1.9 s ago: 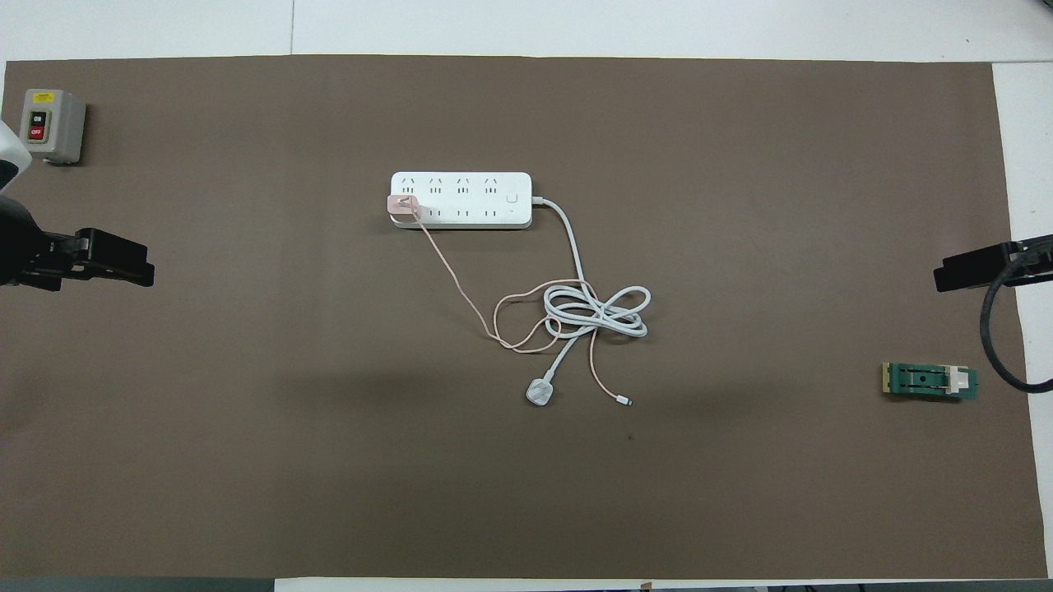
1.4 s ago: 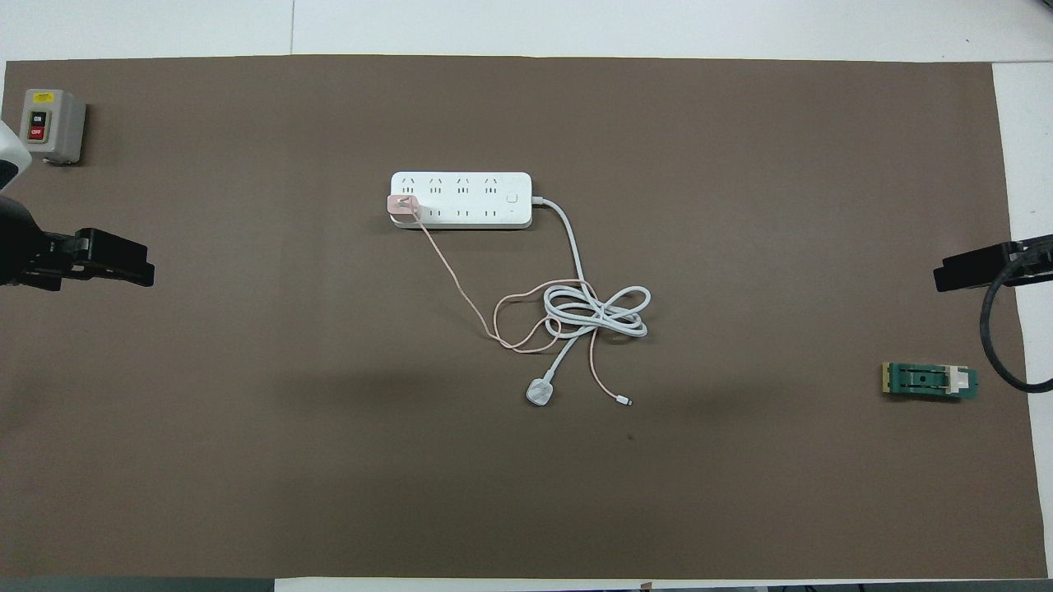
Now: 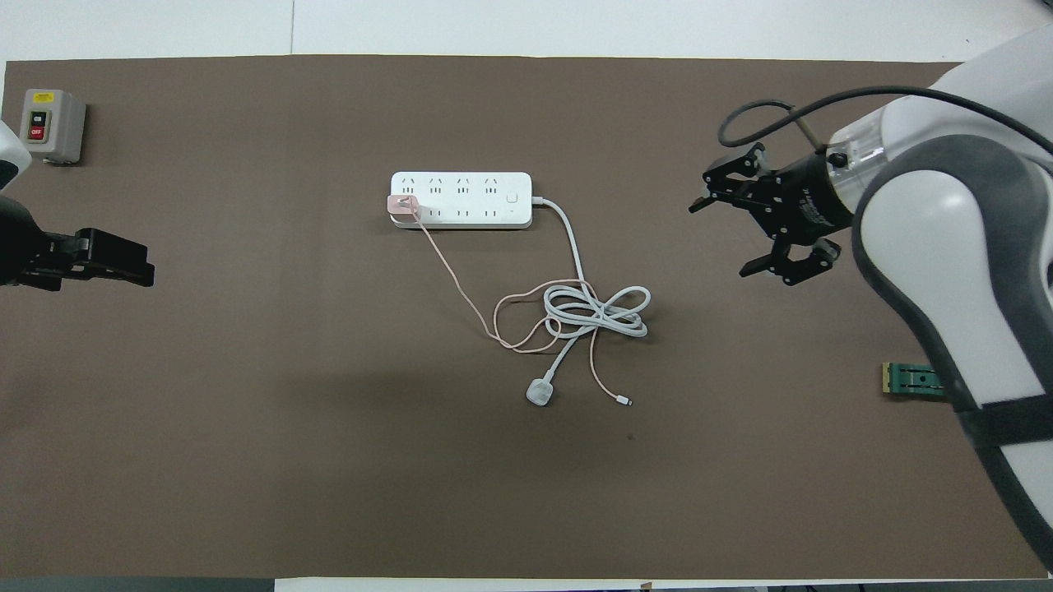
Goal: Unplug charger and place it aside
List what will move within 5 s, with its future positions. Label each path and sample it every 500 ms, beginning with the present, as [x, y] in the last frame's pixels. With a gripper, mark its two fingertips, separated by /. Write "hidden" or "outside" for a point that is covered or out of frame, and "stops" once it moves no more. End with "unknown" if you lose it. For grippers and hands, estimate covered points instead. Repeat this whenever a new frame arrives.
robot's left gripper: [142, 275]/[54, 280] [148, 271]/[59, 283] [240, 222]/[191, 293] [346, 210]/[345, 279] [382, 189]/[382, 250] [380, 181]/[380, 241] [390, 178]/[390, 236] [396, 177]/[397, 235] [401, 186]/[402, 234] [405, 200]/[404, 221] [405, 201]/[404, 220]
robot's right gripper: [742, 266]/[695, 209] [615, 236]/[596, 168] [527, 228]/[520, 166] [501, 233]/[493, 178] [505, 227]/[496, 172] stops

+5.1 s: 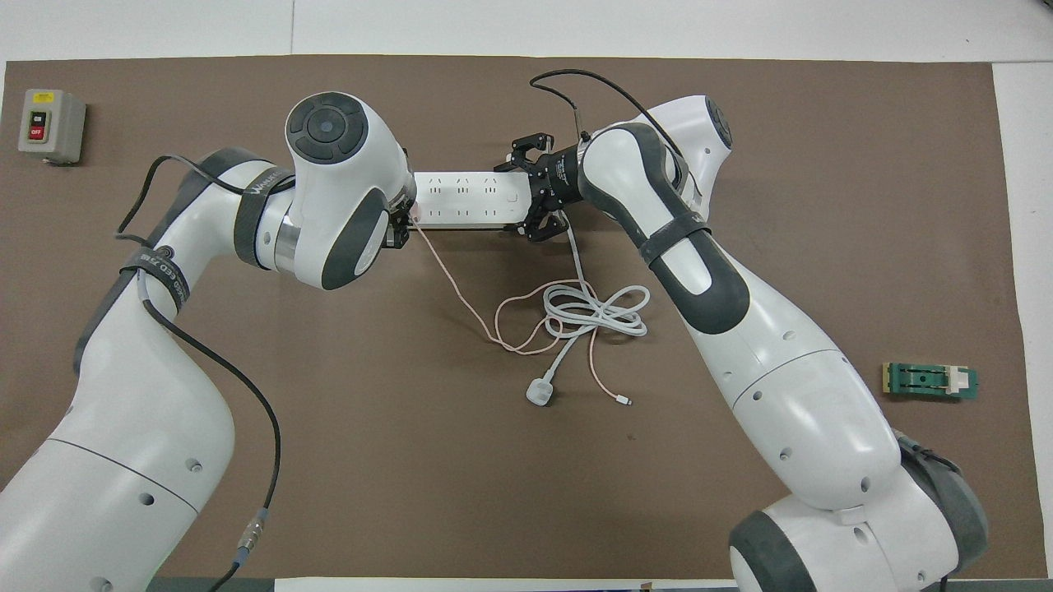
pink charger with cable: [405, 209] [397, 209] [381, 220] [330, 231] [276, 267] [253, 338] [261, 366] [271, 385] [278, 391] stops
robot's left gripper: [405, 201]/[404, 220] [398, 198]/[396, 218] [388, 208]/[378, 227] [344, 226]/[325, 236] [297, 260]/[277, 264] [274, 338]/[256, 339] [280, 360]/[262, 359] [246, 355]/[194, 357] [198, 312]/[139, 316] [138, 275]/[65, 286] [109, 273]/[21, 289]
robot's right gripper: [506, 226]/[497, 174] [506, 226]/[497, 174] [506, 226]/[497, 174] [501, 228]/[491, 175] [503, 228]/[493, 174] [532, 220]/[521, 166] [569, 204]/[557, 148] [627, 185]/[608, 124] [708, 182]/[671, 120] [849, 172]/[783, 134] [959, 177]/[872, 178]

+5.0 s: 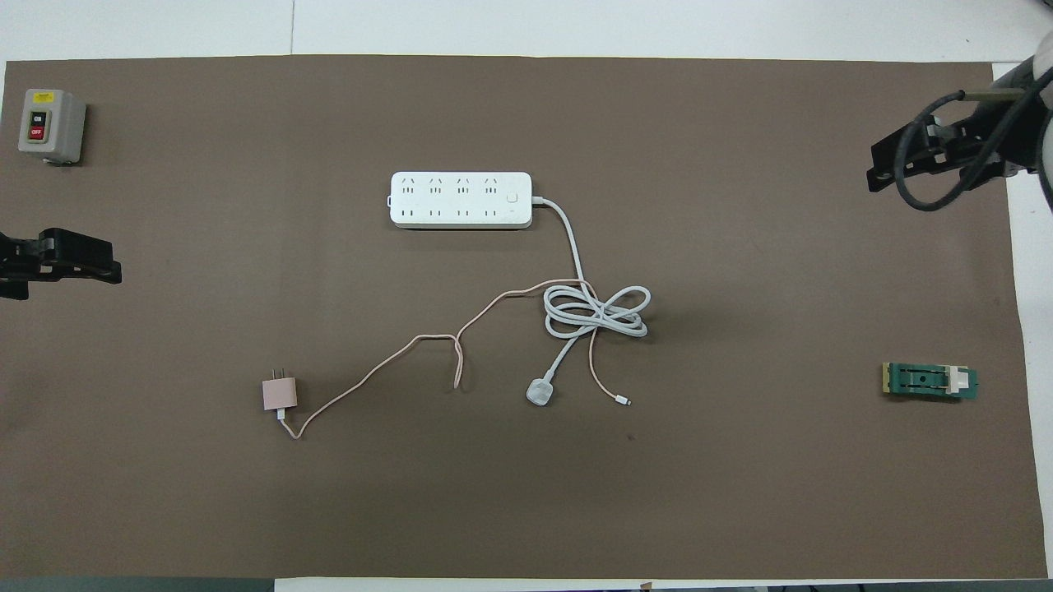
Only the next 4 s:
robot's left gripper: [109, 273]/[21, 289] [115, 287]/[26, 302] [128, 286]/[39, 299] [137, 285]/[50, 290] stops
robot's right gripper: [963, 179]/[876, 181] [1043, 252]/[947, 259] [1028, 260]/[933, 270] stops

